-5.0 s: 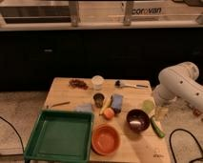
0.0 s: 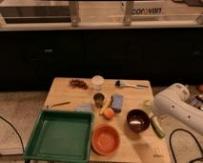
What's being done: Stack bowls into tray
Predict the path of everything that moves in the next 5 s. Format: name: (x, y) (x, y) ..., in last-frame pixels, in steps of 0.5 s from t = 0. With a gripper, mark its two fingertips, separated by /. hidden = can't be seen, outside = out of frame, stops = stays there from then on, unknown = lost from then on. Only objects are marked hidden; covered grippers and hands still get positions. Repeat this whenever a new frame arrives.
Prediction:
robot's right gripper: (161, 124)/(145, 106) (162, 123)/(144, 106) (162, 122)/(143, 107) (162, 121)/(141, 108) (161, 121)/(140, 110) (161, 120)/(140, 111) (160, 120)/(139, 112) (159, 119)/(139, 112) (155, 118)/(140, 114) (159, 119)/(138, 114) (153, 115)/(138, 112)

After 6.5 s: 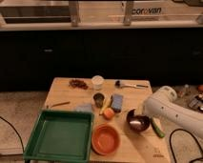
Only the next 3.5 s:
dark purple bowl: (138, 121) (136, 120) (135, 118) (133, 117) (132, 116) (130, 114) (128, 113) (127, 112)
robot's right gripper: (158, 117)/(136, 115) (156, 119)/(136, 117) (149, 121)/(142, 120) (147, 121)/(146, 120) (149, 119)/(147, 119) (147, 117)/(145, 117) (146, 115)/(144, 115) (140, 111)/(138, 111)

